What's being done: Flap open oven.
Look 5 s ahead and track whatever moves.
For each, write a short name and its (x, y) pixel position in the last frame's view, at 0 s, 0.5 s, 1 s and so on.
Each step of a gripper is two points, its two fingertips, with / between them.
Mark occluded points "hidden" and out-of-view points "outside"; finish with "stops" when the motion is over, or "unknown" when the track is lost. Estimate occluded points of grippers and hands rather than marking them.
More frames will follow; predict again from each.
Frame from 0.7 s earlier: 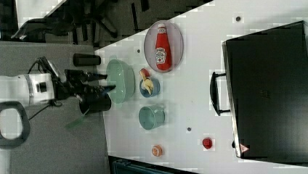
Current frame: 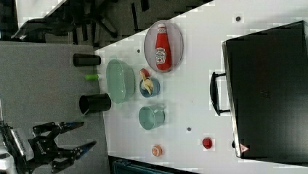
oven door with black handle: (228, 95) (228, 95) (228, 95) (228, 95) (228, 95) (228, 95) (228, 95) (225, 94) (220, 93) (218, 92) (218, 91)
black two-finger gripper: (84, 124)/(96, 142) (115, 123)/(120, 131) (146, 117)/(149, 121) (176, 110)/(178, 113) (206, 103)/(203, 105) (222, 98)/(217, 99) (227, 94)/(221, 96) (221, 92)/(217, 94) (214, 91)/(210, 92) (210, 92)/(207, 93) (209, 94)/(207, 95)

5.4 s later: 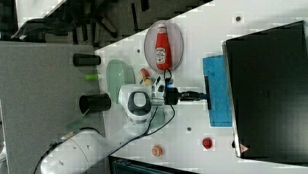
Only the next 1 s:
black two-finger gripper: (209, 96)/(207, 97) (188, 87)/(186, 87) (169, 79)/(166, 78)

